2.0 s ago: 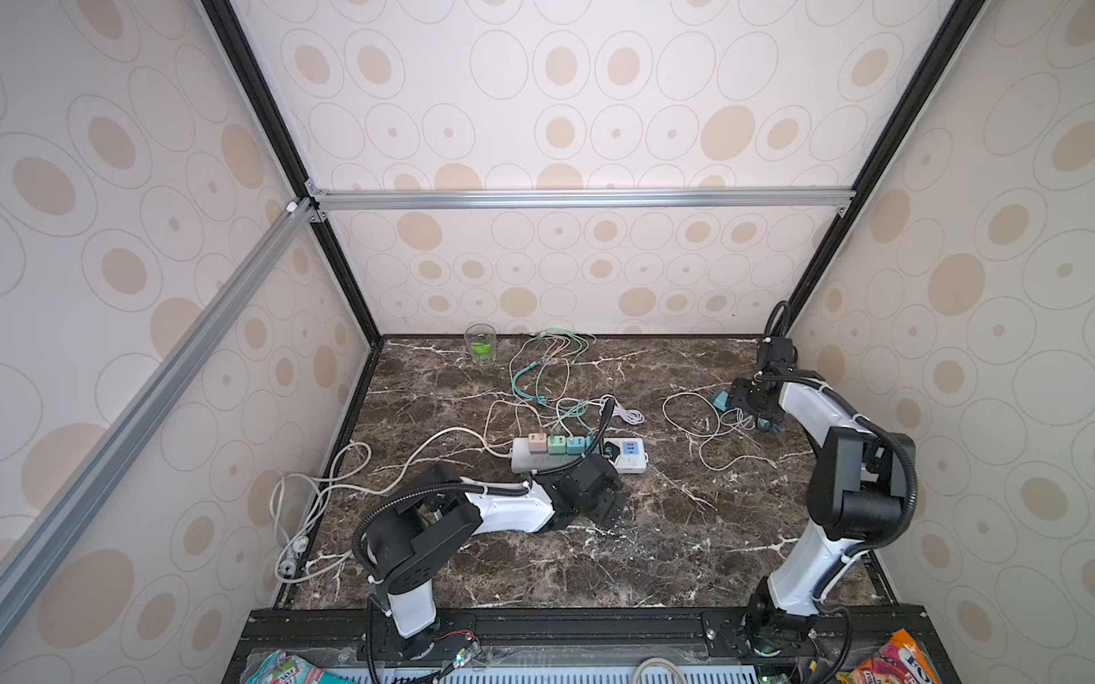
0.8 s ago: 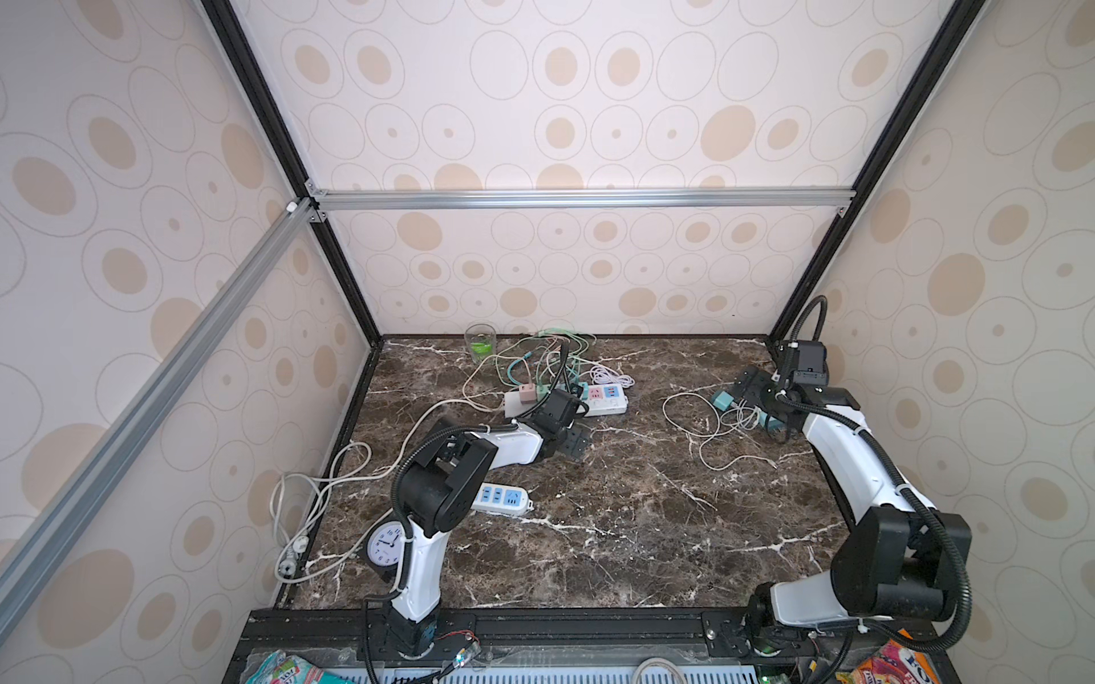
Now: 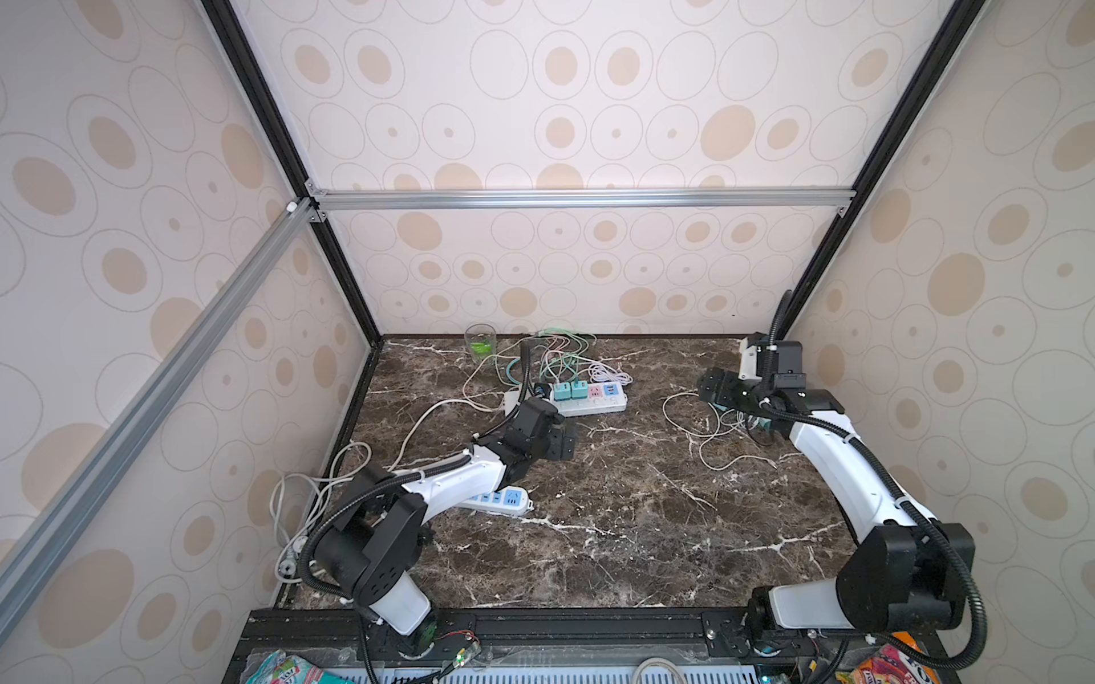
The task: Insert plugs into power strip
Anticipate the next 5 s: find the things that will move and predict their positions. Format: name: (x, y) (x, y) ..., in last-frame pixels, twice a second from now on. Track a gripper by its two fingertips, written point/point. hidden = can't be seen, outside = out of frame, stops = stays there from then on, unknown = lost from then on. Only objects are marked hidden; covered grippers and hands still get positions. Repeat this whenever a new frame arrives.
small white power strip with blue sockets: (486, 498) (486, 498) (486, 498) (486, 498) (486, 498) (486, 496) (548, 480) (579, 468) stops
left gripper: (570, 458)/(573, 431) (527, 470)/(532, 448) (506, 481)/(518, 457) (491, 499)/(508, 474) (474, 515)/(489, 487) (474, 510)/(489, 484) (535, 494)/(552, 468) (558, 480)/(569, 453) (537, 463)/(543, 437) (537, 459)/(540, 435) (555, 460)/(555, 438)
right gripper: (700, 398)/(705, 371) (652, 400)/(652, 369) (649, 406)/(648, 377) (642, 412)/(642, 385) (642, 409)/(640, 381) (643, 407)/(642, 380) (645, 419)/(644, 392) (647, 431)/(645, 402) (647, 441)/(646, 413) (646, 444)/(646, 416) (669, 427)/(674, 401)

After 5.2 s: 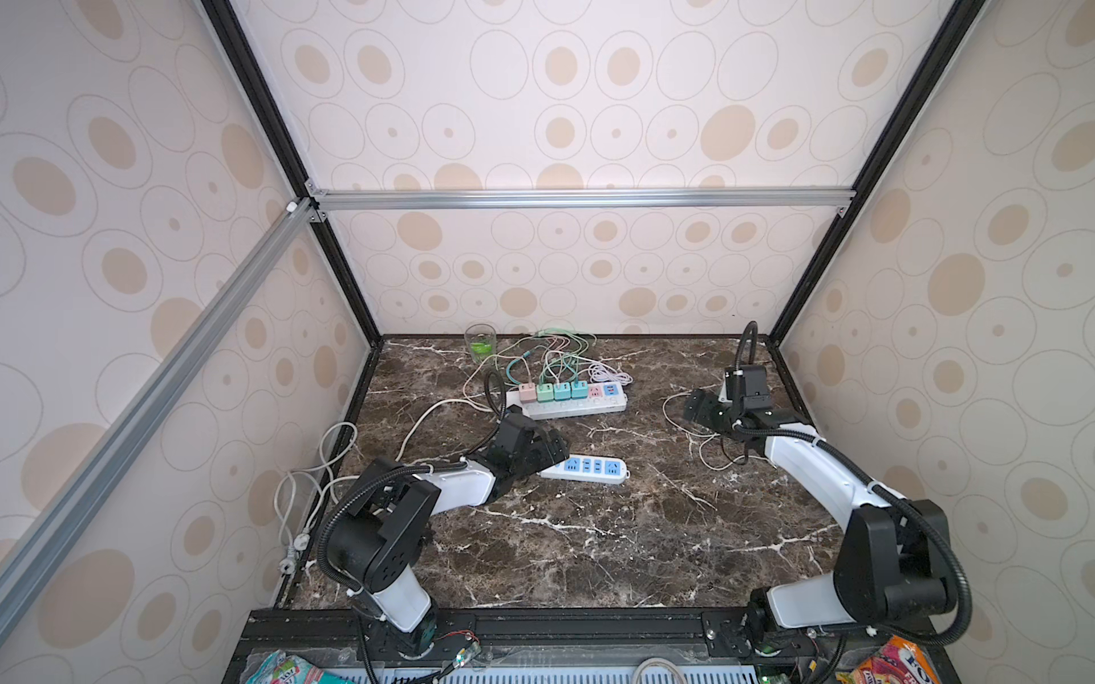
teal plug with white cable: hidden (722, 402) (722, 402) (684, 412) (643, 423) stops
teal plug with white cable: hidden hidden (766, 421) (713, 420) (657, 421) (674, 440) (688, 446) (688, 446) (688, 446) (665, 429) hidden
left gripper: (563, 460)/(561, 438) (566, 458)/(563, 434) (559, 457)/(558, 433) (569, 448)/(568, 424) (583, 442)/(584, 416) (599, 450)/(603, 424) (611, 450)/(618, 425) stops
right gripper: (684, 417)/(693, 392) (729, 412)/(736, 390) (732, 414)/(739, 393) (699, 416)/(701, 403) (667, 422)/(665, 410) (687, 431)/(686, 414) (680, 430)/(679, 401) (659, 427)/(659, 396) (653, 427)/(653, 404) (659, 411)/(659, 396) (661, 401)/(660, 388)

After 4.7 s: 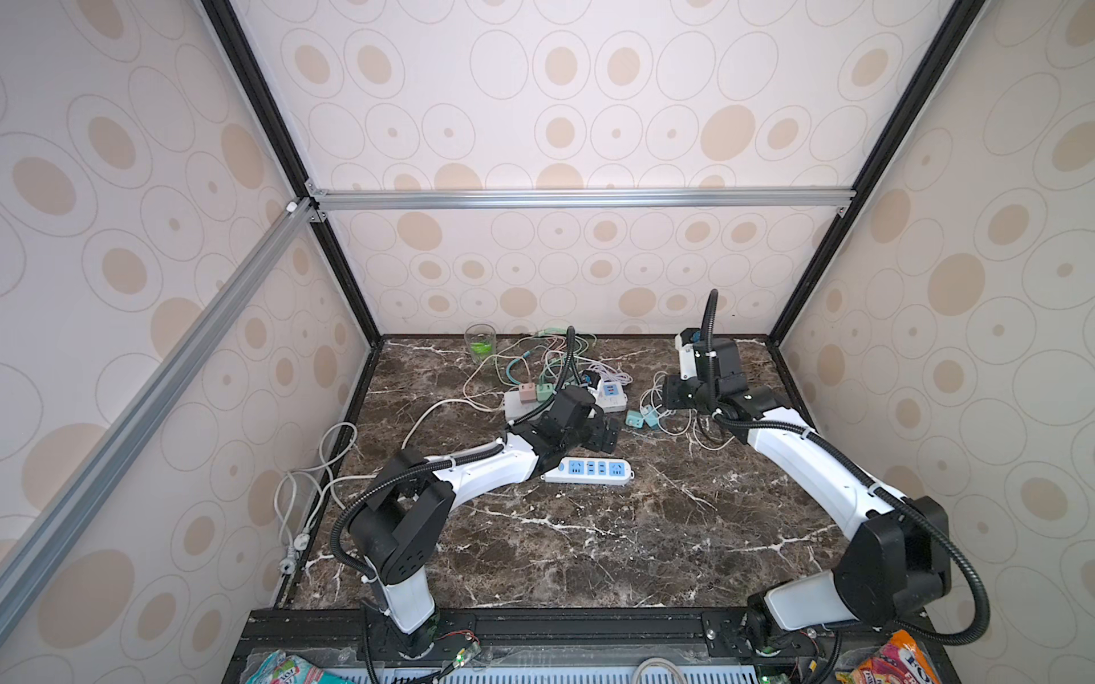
teal plug with white cable: (635, 419) (637, 431) (629, 437) (621, 437) (615, 433) (614, 431) hidden hidden (635, 422) (687, 433) (714, 445)
teal plug with white cable: (650, 417) hidden hidden hidden (605, 410) (604, 398) (603, 392) (595, 392) (541, 392) hidden hidden
left gripper: (613, 451)/(619, 426) (613, 446)/(621, 426) (610, 445)/(620, 427) (602, 431)/(610, 416) (595, 410)/(599, 398) (593, 396)/(596, 382) (591, 391)/(595, 377) (584, 392)/(587, 378) (534, 395)/(537, 381) (463, 405)/(464, 392) (431, 412)/(431, 400)
right gripper: (662, 400)/(662, 388) (660, 402)/(659, 388) (659, 408)/(656, 392) (655, 421)/(653, 400) (642, 441)/(637, 419) (621, 455)/(611, 434) (604, 446)/(595, 425) (599, 437)/(593, 416) (654, 419)/(654, 407) (722, 430)/(724, 418) (749, 438)/(753, 426)

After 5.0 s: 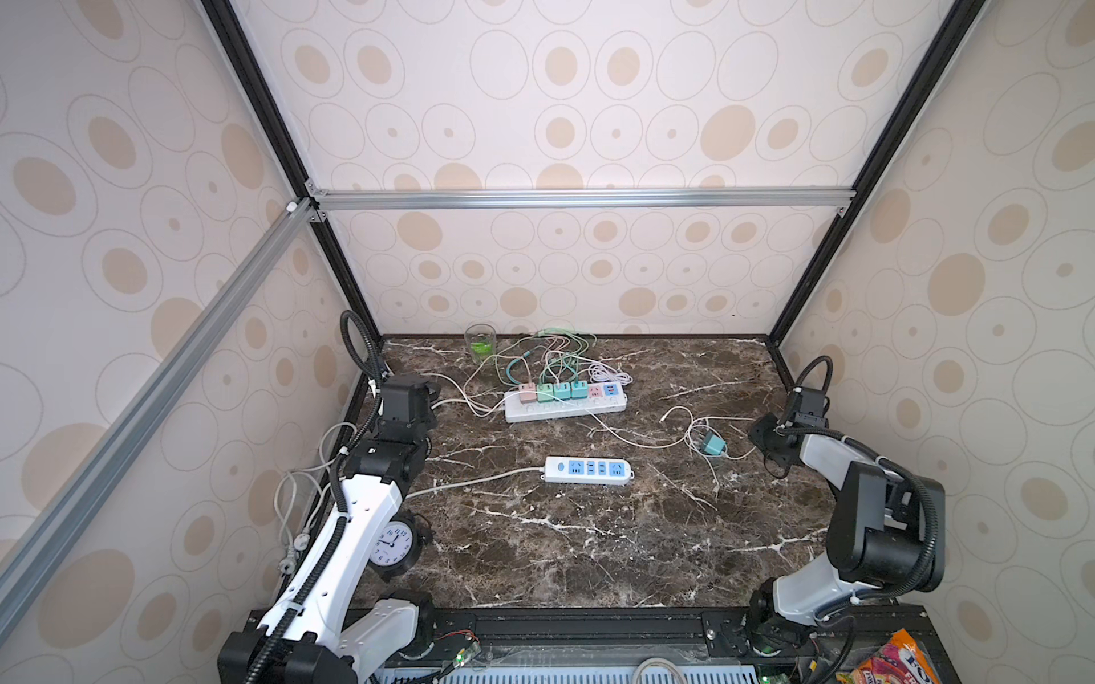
teal plug with white cable: (714, 445) (729, 450) (758, 455) (748, 451) (738, 450) (736, 450) (736, 450) hidden (736, 450) stops
teal plug with white cable: hidden hidden hidden hidden (571, 366) (604, 363) (590, 363) hidden hidden hidden hidden
left gripper: (431, 412)/(431, 400) (383, 414)/(381, 402) (364, 410)/(363, 398) (407, 395)/(407, 383) (534, 367)/(536, 353) (595, 356)/(599, 342) (583, 357)/(587, 343) (543, 360)/(547, 346) (468, 364)/(470, 350) (372, 363)/(371, 349) (369, 366)/(368, 352)
right gripper: (749, 438)/(753, 426) (772, 441)/(775, 429) (792, 443)/(796, 431) (765, 427)/(770, 416) (728, 400)/(737, 381) (679, 444)/(679, 415) (650, 467)/(642, 440) (642, 469)/(633, 450) (732, 419)/(734, 407) (783, 415)/(787, 403) (773, 412)/(780, 398)

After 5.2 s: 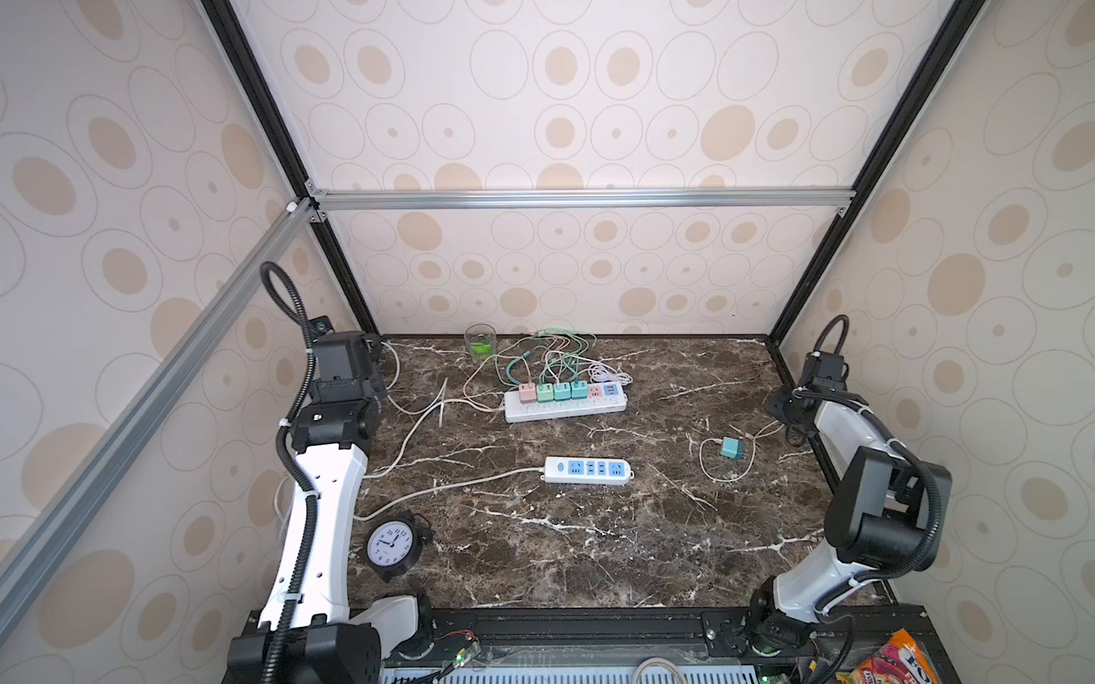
teal plug with white cable: hidden (504, 399) (557, 406) (569, 402) (573, 400) (579, 408) (588, 423) (589, 436) (584, 434) stops
left gripper: (378, 368)/(378, 354) (498, 389)/(500, 375) (548, 395)/(552, 382) (558, 390)/(561, 376) (559, 390)/(563, 376) (558, 413)/(566, 398) (557, 447)/(568, 432) (568, 449)/(578, 439) (569, 449)/(576, 437) stops
right gripper: (765, 410)/(772, 395) (706, 399)/(716, 376) (622, 445)/(608, 423) (591, 450)/(576, 431) (586, 434)/(573, 417) (591, 433)/(580, 418) (593, 440)/(587, 427) (591, 450)/(589, 436) (589, 450)/(587, 436) (588, 450)/(584, 436) (593, 459)/(584, 445)

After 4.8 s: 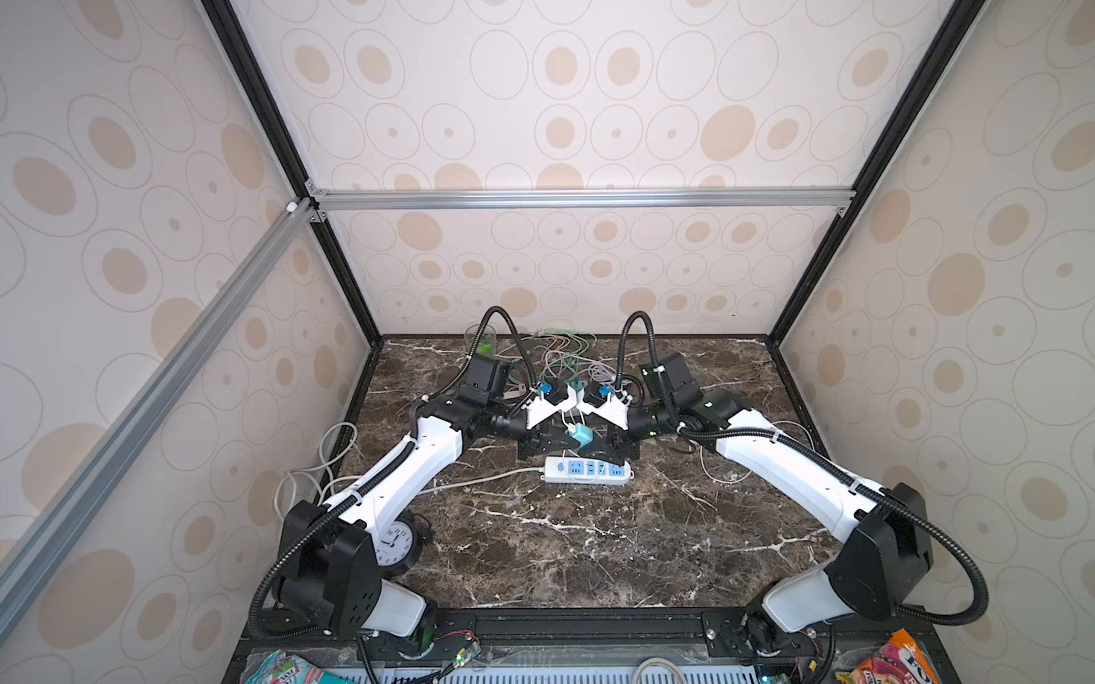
teal plug with white cable: (580, 434) (578, 424) (577, 426) (567, 448) (573, 461) stops
left gripper: (570, 448)/(575, 436) (573, 436)/(570, 422) (573, 437)/(570, 424) (561, 460)/(564, 446) (566, 471)/(571, 457) (568, 473)/(572, 459) (568, 474)/(571, 460) (571, 489)/(573, 467) (561, 468)/(568, 442) (554, 452)/(569, 419) (553, 449)/(575, 407)
right gripper: (589, 455)/(585, 441) (599, 465)/(583, 451) (623, 418)/(615, 403) (659, 381)/(658, 369) (666, 383)/(666, 371) (665, 388)/(665, 375) (664, 392)/(664, 378) (657, 402)/(657, 380) (675, 409)/(675, 384) (696, 423)/(698, 397) (706, 435)/(712, 410)

